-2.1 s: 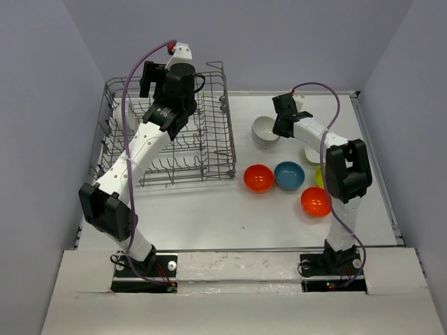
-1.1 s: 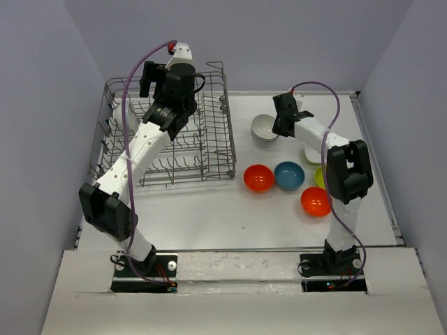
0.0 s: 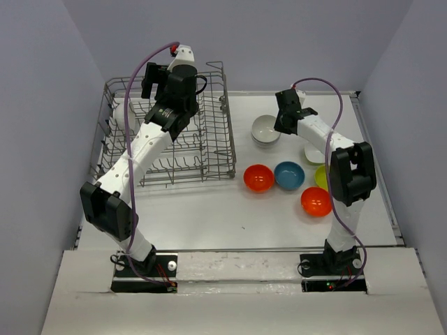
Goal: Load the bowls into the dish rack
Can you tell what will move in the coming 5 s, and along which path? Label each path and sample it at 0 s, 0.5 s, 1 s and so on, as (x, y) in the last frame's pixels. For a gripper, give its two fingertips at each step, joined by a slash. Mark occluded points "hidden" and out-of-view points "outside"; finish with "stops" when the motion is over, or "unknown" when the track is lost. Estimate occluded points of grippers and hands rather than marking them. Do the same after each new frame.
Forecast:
round white bowl: (265, 128) (265, 128) (265, 128) (265, 128) (265, 128) (265, 128) (266, 128) (269, 122) (275, 110) (282, 98) (282, 100)
robot's left gripper: (143, 82)/(169, 85) (146, 83)/(170, 86) (146, 83)/(171, 86) (146, 83)/(171, 86) (147, 83)/(171, 86) (149, 85)/(173, 89) (149, 85)/(173, 89) (149, 85)/(173, 89) (158, 82)/(184, 85) (213, 74)/(235, 77) (255, 98)/(274, 100)
robot's right gripper: (280, 128)/(281, 129) (280, 128)/(281, 128) (280, 128)/(282, 128) (280, 128)/(282, 129) (279, 131)/(281, 131) (280, 132)/(280, 132) (281, 132)/(281, 132) (283, 126)/(283, 126) (292, 106)/(292, 106) (297, 102)/(297, 102) (296, 103)/(296, 103)

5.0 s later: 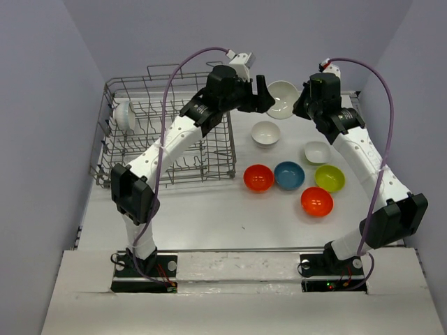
round white bowl: (282, 100) (282, 100) (281, 98) (279, 96) (278, 94) (275, 94) (272, 94) (274, 101) (256, 90) (207, 61) hidden
robot's left gripper: (255, 98)/(274, 100) (256, 96)/(274, 98) (255, 92)/(273, 94) (251, 91)/(266, 93) (252, 95)/(265, 96) (257, 96)/(262, 96) (256, 94)/(257, 94) (258, 98)/(259, 98) (252, 94)/(253, 94) (202, 65)/(203, 65) (140, 63)/(141, 63)
robot's right gripper: (296, 103)/(296, 103) (296, 104)/(296, 104) (295, 100)/(295, 100) (296, 102)/(296, 102) (294, 97)/(294, 97) (292, 97)/(292, 97) (290, 97)/(290, 97) (285, 93)/(294, 96) (304, 86)/(314, 90) (293, 84)/(302, 87) (248, 96)/(255, 96)

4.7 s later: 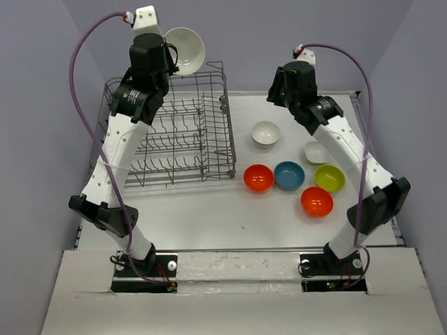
round white bowl: (182, 51) hidden hidden hidden hidden (136, 99) (135, 101) (135, 105) (137, 111) (137, 115) (143, 118)
grey wire dish rack: (166, 130) (166, 130) (166, 130) (167, 130) (169, 131) (171, 133) (171, 136) stops
round white bowl: hidden hidden (124, 116) (124, 117) (124, 120) (125, 124) (128, 124) stops
robot's left gripper: (164, 55)/(165, 55) (132, 72)/(133, 72) (128, 77)/(129, 77) (128, 81)/(129, 81) (130, 93)/(130, 93) (126, 92)/(126, 92) (125, 92)/(125, 93) (128, 97)/(128, 98) (131, 100)/(131, 101) (132, 103)/(133, 104) (139, 105)/(140, 106)
robot's right gripper: (270, 89)/(278, 91) (238, 93)/(245, 93) (224, 108)/(231, 107) (223, 111)/(228, 111) (227, 108)/(227, 108) (230, 109)/(230, 109) (232, 118)/(232, 118) stops

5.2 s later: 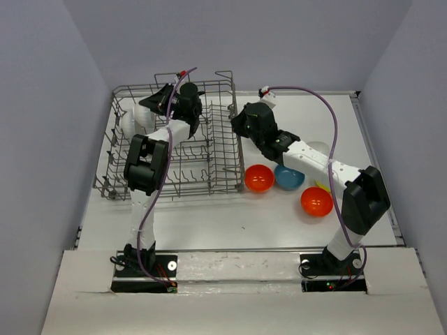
round white bowl: (144, 114) (145, 115) (145, 117) (146, 118) (148, 119) (149, 121) (152, 124) stops
robot's left gripper: (140, 103)/(140, 104) (143, 104)/(143, 105) (143, 105)/(144, 105) (145, 106)/(145, 107) (148, 108)/(148, 108) (150, 110)/(150, 110) (152, 115)/(152, 115) (150, 109)/(154, 118) (149, 107)/(154, 118) (149, 107)/(155, 118) (151, 106)/(159, 116)

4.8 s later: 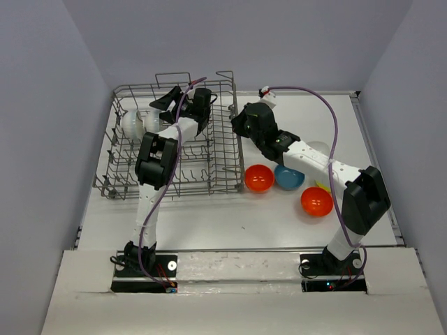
robot's left gripper: (151, 105)/(159, 115) (152, 106)/(161, 117) (152, 112)/(165, 121) (170, 104)/(186, 112) (171, 102)/(189, 108) (164, 84)/(188, 84) (169, 108)/(192, 108) (163, 103)/(187, 100) stops
robot's right gripper: (231, 121)/(231, 121) (231, 121)/(231, 121) (233, 122)/(233, 122) (232, 121)/(232, 121) (233, 121)/(233, 121) (231, 120)/(239, 122) (234, 118)/(249, 120) (262, 101)/(279, 106) (284, 114)/(295, 118) (275, 132)/(282, 134) (278, 134)/(283, 135)

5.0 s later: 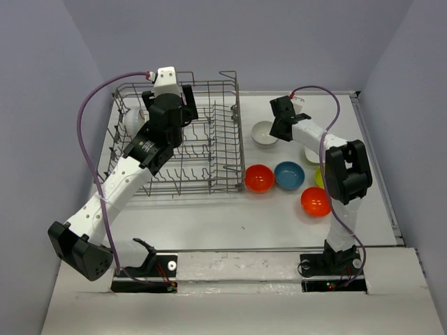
round white bowl: (265, 134) (265, 134) (265, 134) (269, 128) (273, 121) (278, 114) (283, 110) (285, 107) (286, 105) (285, 106) (280, 108)
robot's left gripper: (164, 104)/(188, 100) (165, 104)/(189, 100) (165, 104)/(189, 100) (165, 104)/(190, 101) (167, 106)/(191, 103) (174, 103)/(198, 101) (194, 93)/(217, 92) (228, 95)/(251, 95) (255, 94)/(279, 95) (259, 100)/(281, 101) (256, 99)/(274, 100)
robot's right gripper: (277, 134)/(283, 135) (280, 134)/(283, 135) (279, 135)/(282, 136) (280, 136)/(280, 136) (284, 133)/(284, 133) (294, 119)/(294, 119) (307, 100)/(307, 100) (303, 105)/(303, 105) (301, 109)/(301, 109) (299, 109)/(299, 109) (294, 110)/(294, 110)

